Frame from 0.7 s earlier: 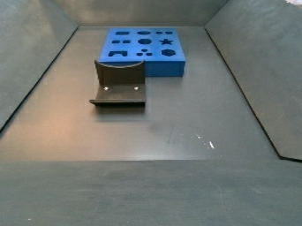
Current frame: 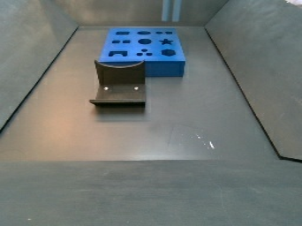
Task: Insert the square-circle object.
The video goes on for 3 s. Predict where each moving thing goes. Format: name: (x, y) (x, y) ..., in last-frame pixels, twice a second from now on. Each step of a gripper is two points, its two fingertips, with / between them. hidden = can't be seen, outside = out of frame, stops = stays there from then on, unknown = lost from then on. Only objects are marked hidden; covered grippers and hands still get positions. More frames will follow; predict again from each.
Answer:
light blue square-circle peg: (172, 2) (164, 7) (164, 9) (166, 9) (166, 10) (166, 13) (166, 17)
robot gripper: outside outside outside outside outside (157, 7)/(177, 6) (157, 14)/(176, 13)

